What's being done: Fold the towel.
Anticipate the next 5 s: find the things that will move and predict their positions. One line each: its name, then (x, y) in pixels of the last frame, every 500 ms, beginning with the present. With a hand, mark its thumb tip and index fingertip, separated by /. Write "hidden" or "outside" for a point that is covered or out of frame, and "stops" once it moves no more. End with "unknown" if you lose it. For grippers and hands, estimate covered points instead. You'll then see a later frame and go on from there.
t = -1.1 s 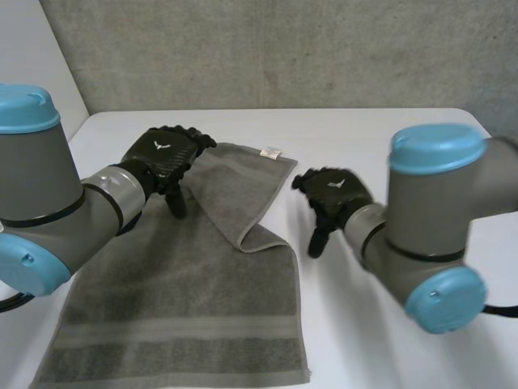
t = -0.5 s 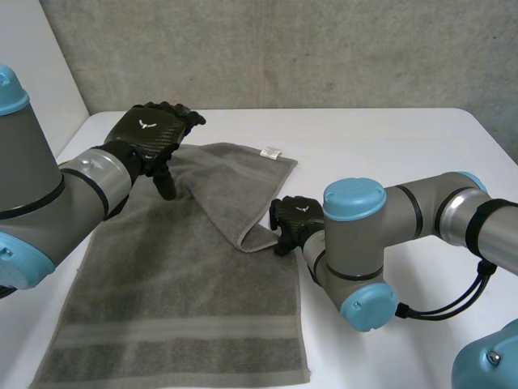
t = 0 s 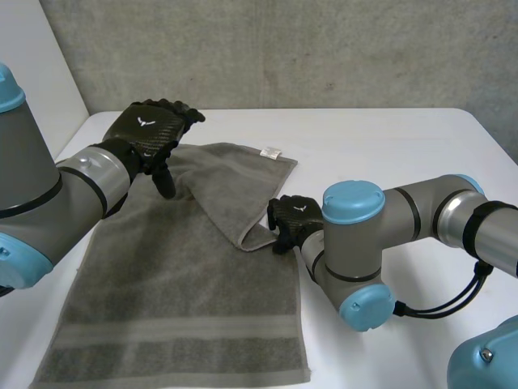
gray towel: (183, 267) (194, 263) (203, 226) (211, 189) (211, 184) (205, 201) (199, 218) (206, 207) (235, 247) (240, 255) (237, 251)
left robot hand: (169, 195)/(203, 119) (180, 180)/(213, 107) (193, 146)/(216, 96) (205, 112)/(218, 85) (202, 124)/(211, 105) (187, 167)/(196, 144) (172, 210)/(181, 183) (155, 212)/(164, 185) (202, 276)/(214, 251) (163, 236)/(196, 146) (152, 238)/(189, 190)
right robot hand: (278, 250)/(272, 229) (285, 211)/(278, 190) (308, 165)/(300, 146) (331, 120)/(321, 101) (317, 126)/(305, 102) (279, 168)/(262, 134) (241, 209)/(219, 166) (269, 166)/(263, 151) (346, 285)/(306, 233) (312, 229)/(277, 168) (295, 241)/(259, 203)

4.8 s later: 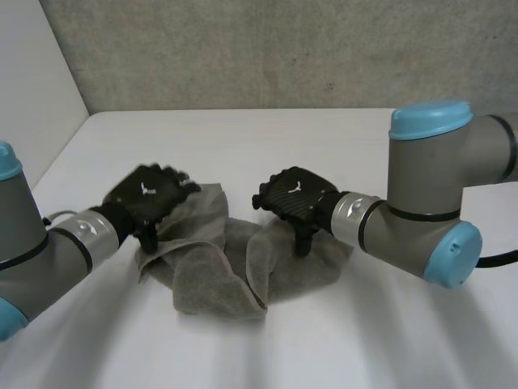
gray towel: (240, 255) (233, 245) (195, 78) (248, 160) (261, 203) (261, 202) (264, 205) (266, 230) (264, 229) stops
left robot hand: (150, 251)/(198, 189) (155, 219)/(176, 192) (99, 75)/(107, 57) (133, 181)/(142, 164) (137, 221)/(146, 204) (136, 221)/(145, 205) (129, 223)/(140, 206) (118, 232)/(134, 214) (128, 210)/(142, 194) (134, 214)/(165, 160) (132, 216)/(163, 148)
right robot hand: (301, 254)/(256, 206) (286, 222)/(264, 200) (332, 94)/(323, 77) (347, 195)/(338, 179) (377, 246)/(349, 192) (378, 227)/(348, 194) (390, 207)/(376, 189) (427, 223)/(408, 204) (417, 204)/(401, 187) (411, 177)/(393, 127) (431, 254)/(414, 209)

